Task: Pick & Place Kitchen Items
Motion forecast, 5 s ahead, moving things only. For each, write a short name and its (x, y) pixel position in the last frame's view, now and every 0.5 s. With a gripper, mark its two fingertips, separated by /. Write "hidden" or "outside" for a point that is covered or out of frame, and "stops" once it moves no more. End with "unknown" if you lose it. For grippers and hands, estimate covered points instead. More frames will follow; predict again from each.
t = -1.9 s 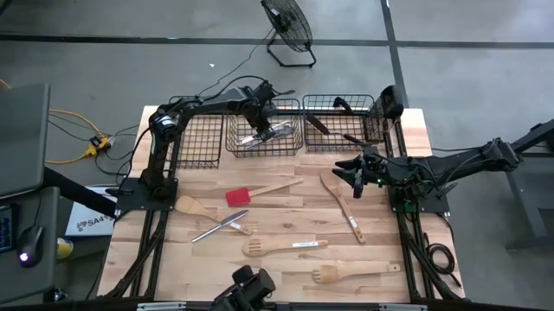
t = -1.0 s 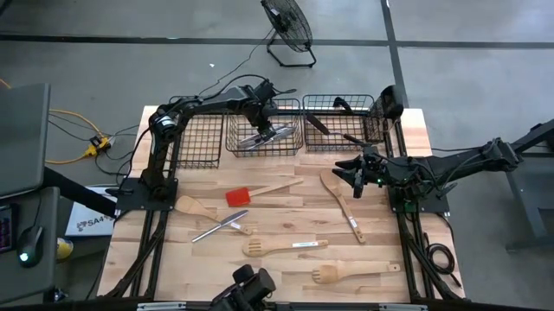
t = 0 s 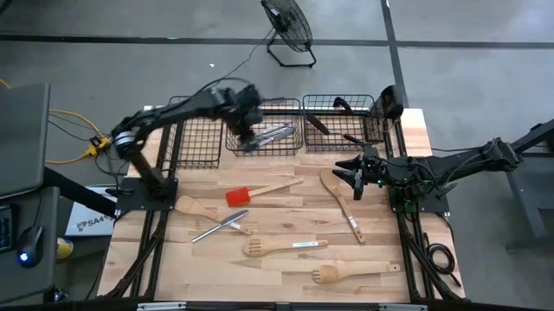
silver knife: (220, 226) (220, 226) (220, 226) (220, 226) (220, 226) (220, 226) (220, 226) (220, 225) (220, 224) (229, 228) (244, 218)
robot's left gripper: (251, 136)/(252, 140) (217, 179)/(219, 182) (211, 201)/(213, 205) (208, 218)/(212, 223) (211, 224)/(215, 230) (214, 222)/(217, 229) (214, 222)/(217, 229) (215, 224)/(216, 227) (215, 226)/(215, 228) (224, 230)/(225, 231) (236, 220)/(237, 222)
robot's right gripper: (332, 171)/(335, 164) (334, 179)/(335, 172) (337, 180)/(338, 173) (337, 183)/(338, 175) (337, 183)/(338, 175) (337, 182)/(338, 175) (337, 182)/(338, 175) (337, 186)/(338, 179) stops

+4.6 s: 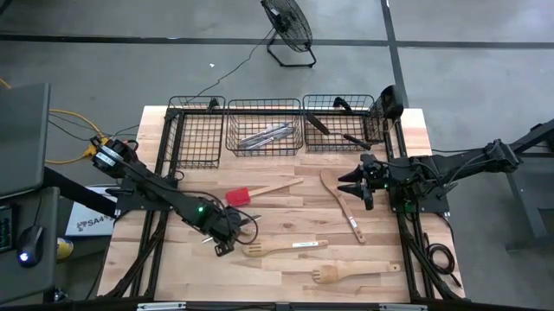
silver knife: (231, 229) (247, 215) (254, 177) (261, 139) (266, 115) (265, 114) (264, 119) (265, 124) (266, 130) (265, 135) (266, 138)
robot's left gripper: (226, 230)/(227, 232) (240, 215)/(241, 217) (259, 177)/(259, 178) (261, 134)/(262, 136) (263, 113)/(263, 115) (262, 117)/(262, 119) (264, 124)/(265, 124) (262, 133)/(263, 134) (264, 135)/(264, 136) stops

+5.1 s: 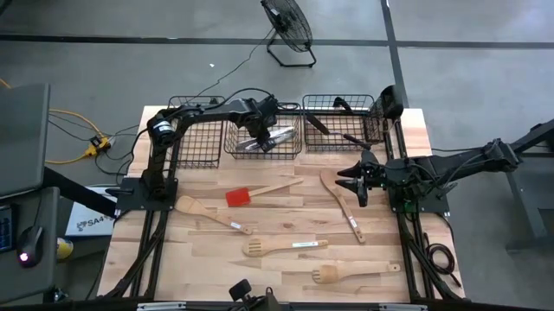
robot's left gripper: (263, 137)/(265, 139) (264, 134)/(266, 136) (266, 123)/(268, 126) (262, 124)/(263, 128) (268, 143)/(269, 147) (253, 179)/(254, 182) (254, 188)/(256, 197) (252, 190)/(255, 199) (251, 192)/(254, 197) stops

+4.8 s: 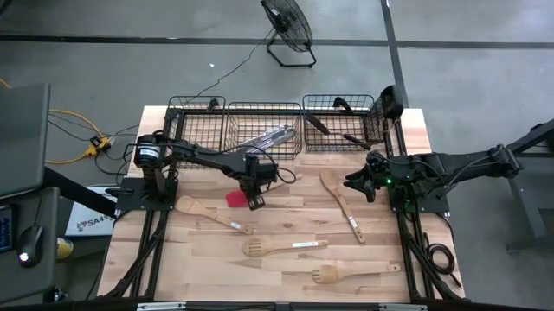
red spatula with wooden handle: (261, 189) (264, 194) (273, 191) (286, 189) (296, 186) (308, 183) (322, 180) (335, 178) (341, 175) (344, 162) (349, 142)
robot's left gripper: (250, 195)/(251, 198) (255, 195)/(256, 198) (262, 192)/(263, 195) (274, 190)/(274, 194) (283, 187)/(283, 190) (293, 183)/(293, 187) (308, 180)/(308, 183) (321, 180)/(321, 184) (328, 177)/(328, 181) (328, 176)/(327, 181) (305, 149)/(308, 167)
robot's right gripper: (343, 183)/(345, 179) (345, 185)/(347, 180) (346, 190)/(348, 185) (344, 200)/(345, 194) (347, 204)/(348, 198) (341, 197)/(343, 187) (335, 190)/(339, 174) (337, 185)/(339, 168) (338, 176)/(339, 167) (338, 174)/(338, 170) (336, 160)/(337, 157)

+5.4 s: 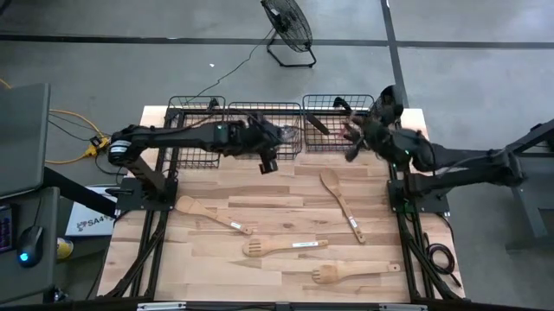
red spatula with wooden handle: (353, 126) (351, 111) (347, 108) (344, 113) (342, 118) (340, 122) stops
robot's left gripper: (276, 136)/(279, 148) (259, 139)/(263, 146) (249, 144)/(252, 151) (249, 145)/(252, 152) (248, 146)/(251, 153) (248, 146)/(252, 153) (247, 147)/(250, 154) (246, 148)/(249, 155) (246, 148)/(249, 155) (246, 148)/(249, 155) (250, 145)/(253, 152)
robot's right gripper: (341, 122)/(344, 119) (343, 105)/(346, 103) (339, 106)/(341, 104) (338, 111)/(340, 109) (336, 117)/(338, 114) (333, 116)/(336, 111) (335, 113)/(340, 107) (345, 129)/(350, 125) (346, 155)/(352, 152) (347, 184)/(353, 180) (346, 196)/(356, 191)

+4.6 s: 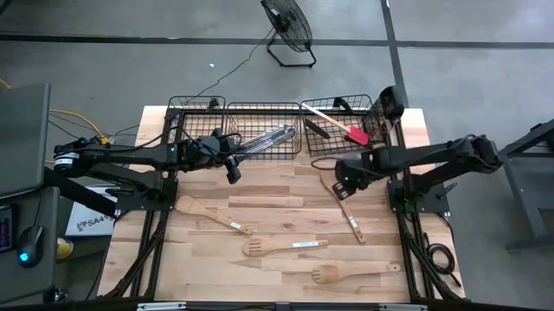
wooden spoon: (342, 203) (342, 203) (342, 203) (342, 203) (338, 200) (333, 194) (323, 187) (304, 172) (296, 156) (293, 149) (287, 147)
robot's left gripper: (246, 148)/(249, 155) (251, 146)/(254, 153) (251, 149)/(254, 156) (250, 151)/(252, 157) (251, 154)/(253, 161) (251, 155)/(253, 161) (252, 156)/(254, 163) (254, 156)/(256, 165) (271, 157)/(272, 169) (281, 158)/(281, 171) (285, 160)/(284, 172)
robot's right gripper: (346, 188)/(352, 184) (346, 198)/(355, 193) (342, 208)/(350, 203) (341, 208)/(349, 203) (343, 207)/(347, 205) (341, 202)/(344, 200) (323, 192)/(325, 190) (303, 180)/(304, 177) (293, 161)/(294, 158) (291, 156)/(291, 153) (283, 154)/(283, 151)

